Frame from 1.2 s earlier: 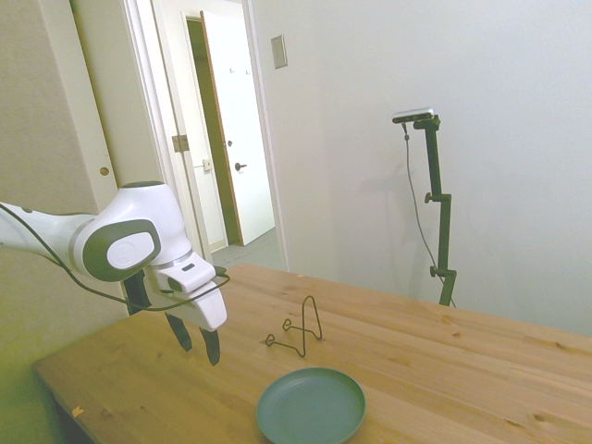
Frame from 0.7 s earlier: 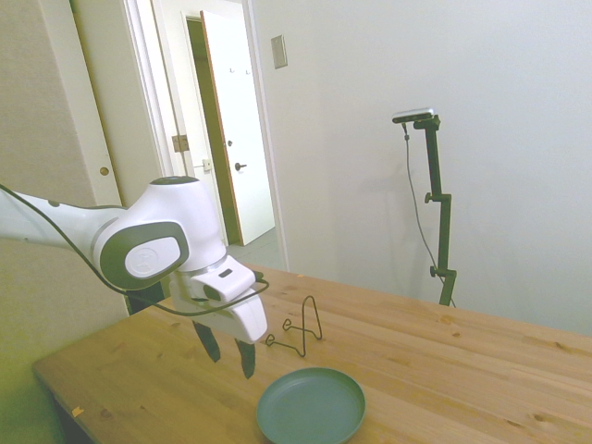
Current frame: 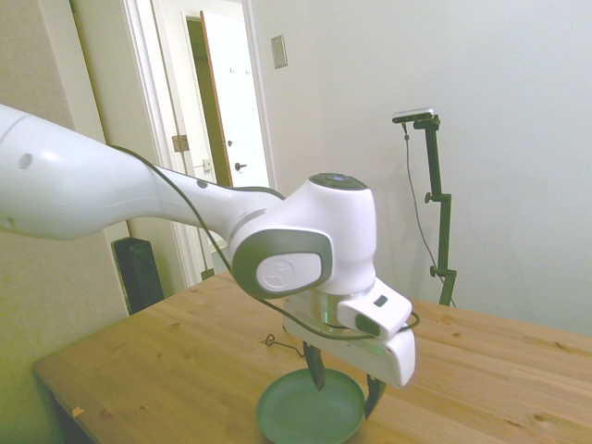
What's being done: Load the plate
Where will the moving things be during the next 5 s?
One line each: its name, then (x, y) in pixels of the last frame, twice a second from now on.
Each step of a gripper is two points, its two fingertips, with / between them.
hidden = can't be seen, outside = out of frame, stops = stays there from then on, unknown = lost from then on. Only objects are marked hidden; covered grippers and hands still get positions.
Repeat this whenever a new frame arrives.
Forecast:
teal plate: (311, 407) (311, 407) (311, 407) (307, 405) (300, 403) (296, 394) (289, 336) (281, 277) (282, 266) (283, 277) (284, 287)
robot gripper: (320, 390)/(366, 418) (327, 411)/(375, 440) (324, 415)/(370, 442) (328, 421)/(356, 438) (333, 425)/(340, 430) (330, 407)/(335, 411) (316, 333)/(320, 337) (299, 257)/(304, 260) (290, 240)/(296, 242) (286, 249)/(291, 250) (282, 258)/(287, 259)

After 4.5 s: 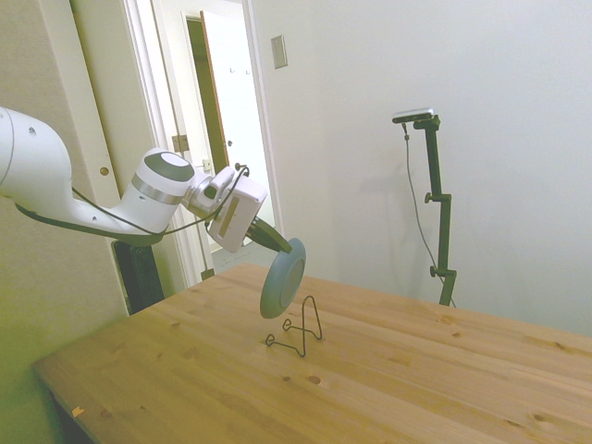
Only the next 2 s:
teal plate: (283, 278) (284, 288) (290, 297) (292, 303) (294, 307)
robot gripper: (286, 251)/(290, 252) (282, 259)/(287, 260) (286, 266)/(291, 267) (291, 277)/(298, 275) (296, 286)/(302, 280)

